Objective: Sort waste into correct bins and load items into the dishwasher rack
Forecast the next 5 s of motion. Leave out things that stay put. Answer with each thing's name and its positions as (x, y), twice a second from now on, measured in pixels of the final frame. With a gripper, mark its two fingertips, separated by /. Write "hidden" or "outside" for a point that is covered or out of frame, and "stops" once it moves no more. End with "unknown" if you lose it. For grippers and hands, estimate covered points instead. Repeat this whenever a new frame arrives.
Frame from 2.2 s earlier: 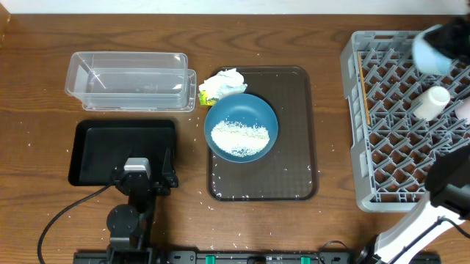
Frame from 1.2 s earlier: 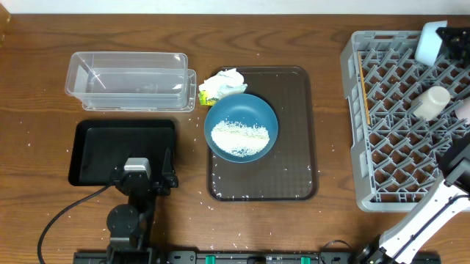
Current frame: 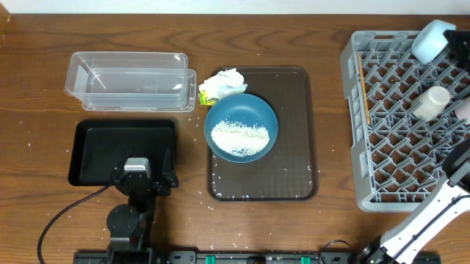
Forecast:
small light blue bowl: (432, 41) (433, 49) (434, 56) (435, 64) stops
robot's left gripper: (133, 150)/(169, 150) (133, 150)/(169, 150) (133, 150)/(169, 150) (133, 150)/(169, 150) (132, 150)/(168, 150) (133, 143)/(170, 145) (145, 117)/(183, 128) (209, 87)/(237, 100) (240, 111)/(273, 124) (269, 120)/(301, 136) (270, 135)/(294, 148)
robot's right gripper: (449, 34)/(449, 34) outside outside (396, 25)/(421, 43) (315, 50)/(348, 54) (312, 54)/(346, 55) stops

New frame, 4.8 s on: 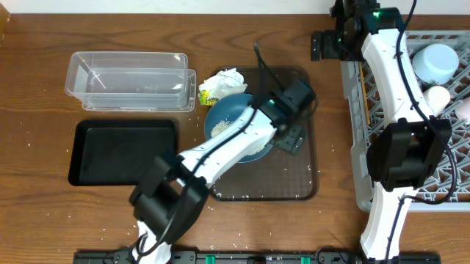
large blue plate: (241, 128) (241, 128) (241, 127) (241, 124) (234, 111) (196, 99) (181, 103) (167, 108) (154, 111) (141, 114) (134, 111)
white rice: (239, 139) (239, 139) (239, 138) (239, 135) (239, 125) hidden hidden (155, 130) (149, 137) (139, 148) (137, 154)
robot's left gripper: (269, 129)/(295, 143) (271, 140)/(289, 150) (272, 142)/(278, 145) (274, 142)/(275, 142) (273, 120)/(274, 120) (226, 91)/(226, 91) (197, 90)/(198, 90) (179, 82)/(179, 82) (155, 91)/(155, 91) (133, 89)/(133, 89) (125, 87)/(125, 87)

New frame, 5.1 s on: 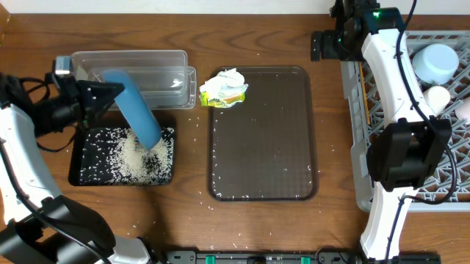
large blue plate: (134, 109) (123, 123) (115, 123) (151, 118) (196, 103) (232, 92) (273, 121) (267, 128) stops
robot's left gripper: (122, 88)/(122, 87) (107, 101)/(107, 100) (98, 105)/(97, 104) (126, 102)/(126, 102) (204, 96)/(204, 96) (267, 98)/(268, 98) (304, 133)/(305, 133) (295, 133)/(306, 138) (242, 95)/(257, 97) (101, 118)/(126, 102) (68, 133)/(95, 108)
robot's right gripper: (312, 53)/(346, 54) (312, 53)/(346, 54) (311, 53)/(346, 54) (311, 53)/(346, 55) (312, 53)/(346, 55) (311, 53)/(346, 54) (311, 53)/(346, 55) (311, 53)/(346, 55) (311, 53)/(346, 55) (272, 69)/(297, 68) (219, 125)/(243, 112)

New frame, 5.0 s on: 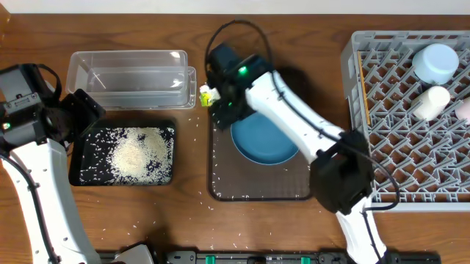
large blue plate: (268, 130) (268, 130) (269, 130) (286, 97) (372, 86) (423, 89) (417, 89) (401, 89) (392, 94) (423, 99) (446, 111)
robot's right gripper: (219, 125)/(243, 112) (229, 149)/(243, 144) (236, 147)/(237, 147) (242, 112)/(242, 112) (337, 77)/(337, 77) (393, 67)/(393, 67) (426, 59)/(426, 59) (394, 77)/(394, 77) (392, 78)/(392, 78) (428, 88)/(428, 88) (452, 94)/(452, 94)

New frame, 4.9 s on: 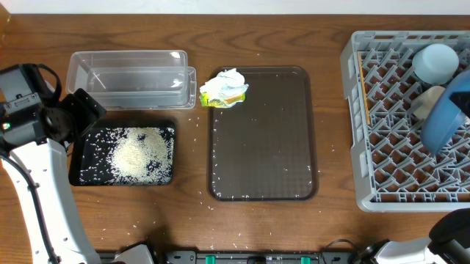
large blue plate: (449, 111) (433, 112) (422, 113) (413, 113) (424, 116) (430, 120) (431, 123) (432, 125) (432, 125) (432, 128) (432, 138)
robot's right gripper: (453, 95)/(453, 95) (432, 105)/(432, 105) (431, 100)/(431, 100) (419, 102)/(419, 102) (417, 108)/(417, 109) (425, 119)/(426, 121) (424, 120)/(429, 133) (440, 121)/(444, 126) (458, 86)/(458, 86) (441, 103)/(441, 103) (437, 112)/(437, 112)

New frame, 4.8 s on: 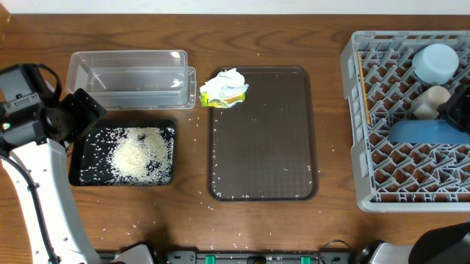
large blue plate: (433, 132) (431, 148) (441, 208) stops
robot's right gripper: (440, 107)/(440, 107) (435, 116)/(435, 116) (430, 120)/(430, 120) (435, 125)/(436, 127) (458, 141)/outside (442, 163)/(452, 182) (444, 171)/(452, 187) outside outside outside outside

